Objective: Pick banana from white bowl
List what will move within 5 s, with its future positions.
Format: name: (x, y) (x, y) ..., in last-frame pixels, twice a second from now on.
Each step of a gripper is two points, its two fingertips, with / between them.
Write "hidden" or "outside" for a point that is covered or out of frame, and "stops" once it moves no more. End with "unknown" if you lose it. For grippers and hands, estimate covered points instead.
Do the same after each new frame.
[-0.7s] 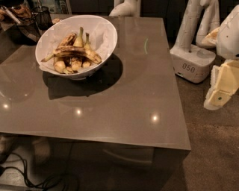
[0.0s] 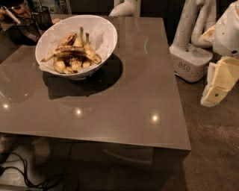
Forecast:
robot gripper: (208, 104)/(199, 41) (195, 97)/(187, 39) (183, 90)/(175, 37) (164, 77)/(159, 26) (134, 62)/(131, 17) (111, 52)/(108, 13) (97, 46)/(96, 9) (89, 45)/(90, 10) (82, 44)/(84, 10) (79, 44)/(82, 13) (78, 48)/(81, 19)

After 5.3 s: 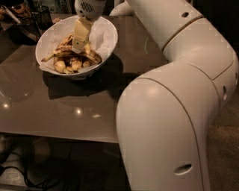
overripe banana: (74, 53) (74, 53) (74, 53) (74, 53) (74, 53) (74, 53) (74, 53) (74, 53) (74, 48) (73, 48) (76, 53)
robot gripper: (76, 51)/(79, 23) (76, 54)/(79, 28) (76, 55)/(79, 30) (77, 56)/(80, 33) (78, 57)/(81, 36) (79, 58)/(82, 41) (80, 59)/(81, 47) (80, 57)/(81, 46) (80, 53)/(81, 42) (78, 54)/(80, 42) (81, 60)/(84, 47)

